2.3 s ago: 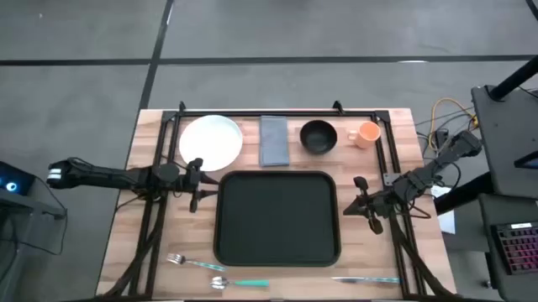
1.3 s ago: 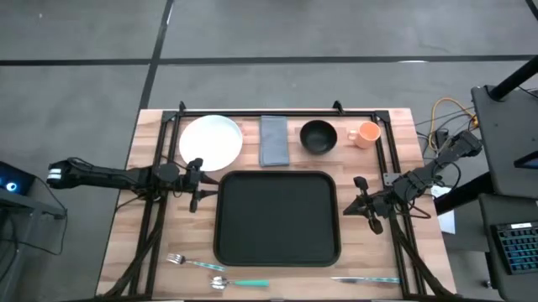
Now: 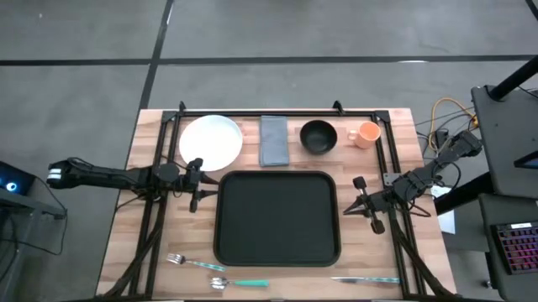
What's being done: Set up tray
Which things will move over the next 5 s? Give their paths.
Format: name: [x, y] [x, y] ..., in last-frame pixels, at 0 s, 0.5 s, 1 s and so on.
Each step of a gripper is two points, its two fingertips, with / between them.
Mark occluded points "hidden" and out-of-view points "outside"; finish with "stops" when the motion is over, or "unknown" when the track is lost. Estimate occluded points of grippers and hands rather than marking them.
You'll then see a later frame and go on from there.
robot's right gripper: [343, 214]/[342, 214] [344, 212]/[344, 212] [342, 208]/[342, 208] [340, 200]/[340, 200] stops

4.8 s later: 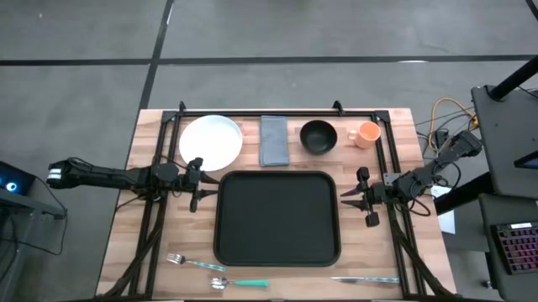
robot's right gripper: [340, 201]/[339, 197] [340, 201]/[340, 197] [340, 201]/[339, 197] [340, 201]/[340, 197] [340, 201]/[339, 197] [347, 180]/[347, 173] [373, 137]/[380, 130] [385, 115]/[397, 112] [380, 114]/[390, 114] [377, 130]/[386, 131] [370, 133]/[379, 133]

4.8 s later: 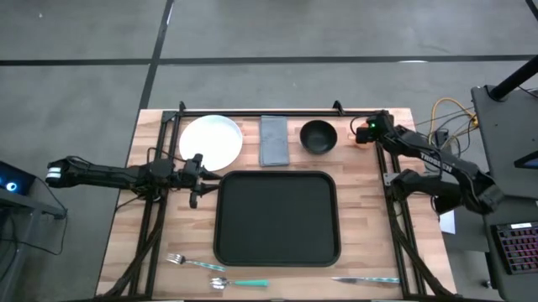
orange mug: [366, 135] [366, 135] [362, 133] [334, 148] [294, 162] [278, 152] [268, 144] [259, 144] stops
robot's left gripper: [222, 178]/[222, 185] [222, 179]/[222, 186] [222, 178]/[222, 184] [226, 170]/[226, 177] [249, 155]/[250, 163] [252, 157]/[254, 164] [253, 156]/[255, 164] [252, 155]/[255, 162] [253, 151]/[256, 158] stops
robot's right gripper: [371, 132]/[381, 133] [372, 135]/[376, 135] [374, 135]/[374, 135] [340, 148]/[340, 148] [296, 153]/[296, 153] [284, 137]/[284, 137] [274, 134]/[274, 134] [262, 137]/[262, 137] stops

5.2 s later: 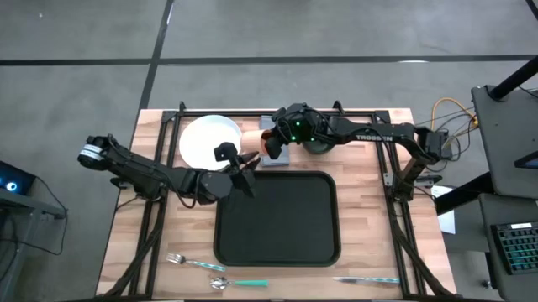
orange mug: [255, 143] [254, 143] [261, 148] [250, 157] [240, 166] [238, 177] [236, 184] [238, 183] stops
robot's left gripper: [256, 153]/[258, 156] [255, 152]/[256, 153] [254, 154]/[255, 156] [236, 159]/[237, 160] [226, 168]/[227, 170] [224, 183]/[224, 184] [223, 186]/[223, 188] [225, 184]/[226, 185] [229, 187]/[231, 190] [228, 182]/[231, 188] [211, 156]/[217, 161]
robot's right gripper: [261, 134]/[261, 134] [260, 136]/[260, 136] [274, 142]/[275, 138] [305, 162]/[307, 153] [308, 194]/[308, 187] [306, 195]/[307, 189] [306, 195]/[307, 189] [306, 195]/[307, 189] [306, 196]/[307, 190] [306, 196]/[307, 190] [293, 177]/[296, 168]

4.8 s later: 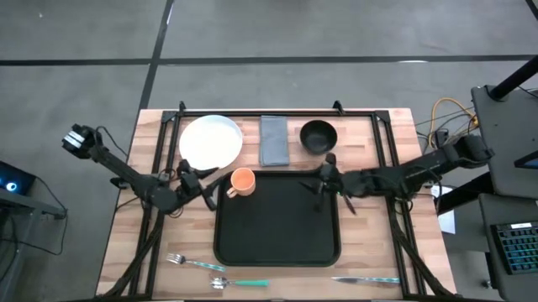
white plate: [210, 143] [210, 143] [210, 143] [210, 143] [210, 143] [210, 143] [210, 143] [211, 143] [216, 138] [225, 129] [244, 133]
robot's left gripper: [217, 167]/[222, 173] [212, 153]/[217, 158] [213, 122]/[219, 127] [213, 141]/[214, 147] [206, 169]/[206, 174] [208, 167]/[208, 172] [210, 168]/[210, 172] [211, 170]/[212, 174] [212, 167]/[213, 168] [221, 151]/[221, 151] [244, 178]/[244, 178]
robot's right gripper: [297, 180]/[299, 173] [293, 186]/[295, 175] [295, 192]/[297, 182] [295, 192]/[297, 182] [295, 193]/[297, 182] [295, 193]/[297, 182] [295, 193]/[297, 182] [295, 193]/[297, 182] [295, 193]/[297, 182] [304, 180]/[308, 170] [322, 170]/[326, 162]

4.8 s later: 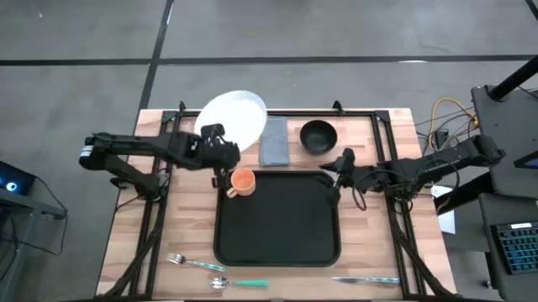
white plate: [230, 123] [266, 148] [283, 160] [279, 161] [282, 162] [282, 164] [286, 180] [281, 190] [277, 200] [274, 211] [277, 216]
robot's left gripper: [233, 155]/[233, 155] [263, 194]/[263, 194] [271, 195]/[271, 195] [269, 193]/[269, 193] [273, 194]/[273, 194] [272, 196]/[272, 196] [276, 212]/[276, 212] [272, 233]/[272, 233] [269, 242]/[269, 242] [266, 244]/[266, 244] [270, 247]/[270, 250]
robot's right gripper: [314, 176]/[319, 167] [328, 157]/[333, 148] [321, 134]/[329, 126] [309, 132]/[317, 123] [303, 135]/[311, 127] [299, 138]/[307, 129] [315, 120]/[324, 111] [324, 116]/[333, 107] stops

